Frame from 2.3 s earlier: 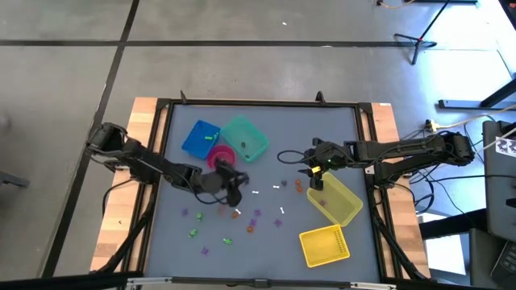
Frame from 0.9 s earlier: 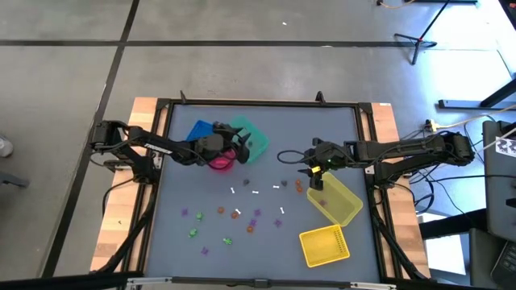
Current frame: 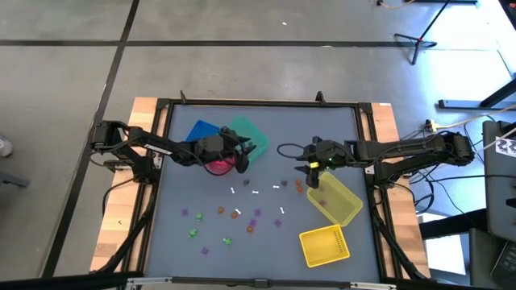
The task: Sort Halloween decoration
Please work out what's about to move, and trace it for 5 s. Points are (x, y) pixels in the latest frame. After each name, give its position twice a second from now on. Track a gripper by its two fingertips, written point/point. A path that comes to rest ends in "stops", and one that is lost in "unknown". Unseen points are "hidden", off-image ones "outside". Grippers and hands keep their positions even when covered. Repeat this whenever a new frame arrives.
robot's right gripper: (294, 168)/(296, 160) (295, 163)/(297, 155) (292, 172)/(295, 164) (294, 181)/(297, 174) (295, 183)/(298, 176) (298, 185)/(301, 178) (294, 186)/(297, 179) (295, 186)/(298, 180) (296, 186)/(298, 181) (296, 186)/(298, 181) (291, 187)/(292, 183)

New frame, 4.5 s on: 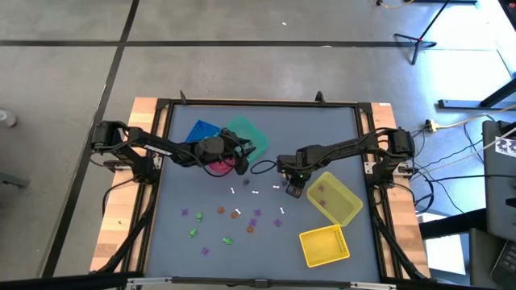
robot's left gripper: (252, 142)/(256, 148) (252, 142)/(256, 148) (252, 141)/(256, 148) (252, 142)/(256, 149) (252, 142)/(256, 149) (253, 143)/(256, 150) (253, 144)/(257, 151) (255, 153)/(258, 160) (257, 176)/(257, 186) (237, 200)/(238, 209) (221, 206)/(222, 214)
robot's right gripper: (296, 186)/(298, 181) (291, 187)/(292, 183) (296, 197)/(296, 192) (308, 219)/(307, 214) (323, 240)/(321, 235) (324, 242)/(319, 231) (320, 228)/(314, 216) (305, 204)/(302, 192) (291, 185)/(289, 173) stops

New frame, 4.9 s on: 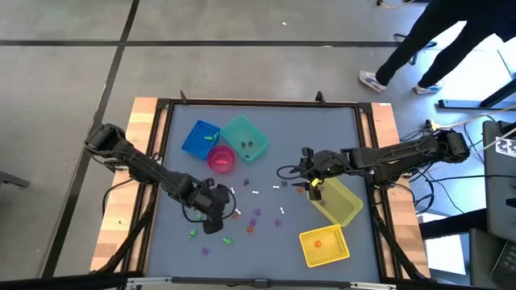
orange pumpkin decoration: hidden hidden hidden (221, 212) (221, 212) (221, 212) hidden hidden hidden (271, 186) (272, 183)
robot's left gripper: (222, 206)/(224, 215) (222, 206)/(224, 215) (221, 206)/(223, 215) (221, 208)/(222, 216) (221, 209)/(223, 217) (221, 209)/(222, 215) (222, 210)/(223, 214) (235, 207)/(236, 212) (261, 199)/(262, 202) (273, 186)/(273, 188) (273, 185)/(274, 188)
robot's right gripper: (291, 185)/(290, 173) (291, 185)/(290, 174) (291, 185)/(290, 174) (291, 185)/(290, 174) (291, 185)/(290, 174) (291, 185)/(290, 174) (291, 185)/(290, 174) (289, 187)/(286, 175) (286, 193)/(280, 181) (283, 192)/(278, 180) (274, 192)/(270, 180)

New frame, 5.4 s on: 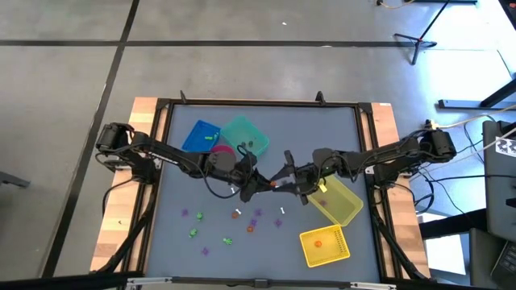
orange pumpkin decoration: (272, 183) (272, 183) (272, 183) (273, 183) (273, 184) (273, 184) (276, 187) (291, 202) (310, 221) (326, 237) (330, 240)
robot's left gripper: (273, 185)/(274, 188) (273, 185)/(274, 188) (273, 185)/(274, 188) (273, 185)/(274, 188) (273, 185)/(274, 188) (273, 184)/(274, 188) (273, 183)/(274, 189) (273, 184)/(274, 190) (272, 186)/(272, 194) (271, 192)/(270, 201) (271, 194)/(270, 203)
robot's right gripper: (272, 190)/(269, 182) (272, 189)/(270, 183) (272, 188)/(269, 183) (272, 188)/(269, 183) (271, 187)/(271, 185) (271, 186)/(270, 184) (273, 186)/(272, 184) (285, 189)/(284, 187) (314, 226)/(312, 224) (330, 243)/(329, 241) (330, 242)/(327, 234)

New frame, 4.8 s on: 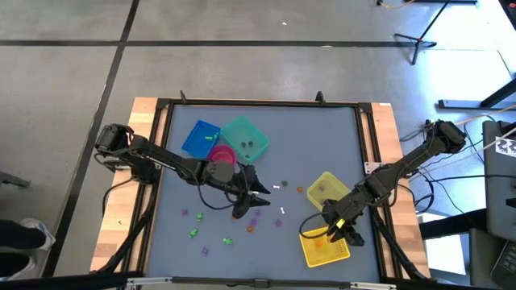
robot's left gripper: (271, 195)/(270, 204) (269, 191)/(269, 200) (268, 185)/(268, 195) (268, 175)/(269, 185) (264, 194)/(264, 204) (259, 213)/(257, 223) (260, 208)/(258, 218) (262, 211)/(260, 221) (260, 208)/(259, 218) stops
robot's right gripper: (331, 242)/(328, 237) (330, 240)/(326, 233) (324, 233)/(320, 224) (306, 189)/(305, 179) (302, 178)/(303, 169) stops

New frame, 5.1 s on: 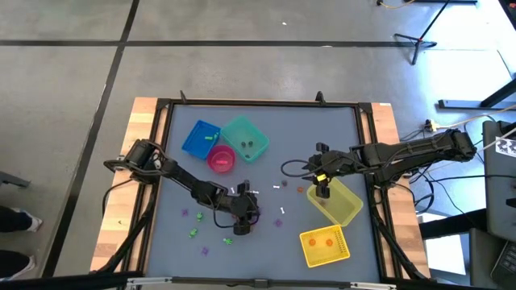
purple spider decoration: (257, 213) (258, 212) (259, 211) (265, 208) (274, 201) (292, 189) (316, 188) (325, 190) (320, 193) stops
robot's left gripper: (259, 210)/(259, 215) (259, 210)/(259, 215) (261, 211)/(261, 215) (264, 211)/(264, 215) (275, 197)/(276, 201) (290, 184)/(291, 189) (318, 185)/(319, 190) (324, 188)/(324, 193) (323, 185)/(325, 195) (323, 177)/(324, 188) (292, 171)/(292, 182)
robot's right gripper: (302, 178)/(303, 169) (302, 178)/(303, 169) (302, 178)/(303, 169) (302, 178)/(303, 169) (299, 177)/(300, 169) (294, 173)/(294, 163) (298, 163)/(298, 153) (300, 164)/(300, 153) stops

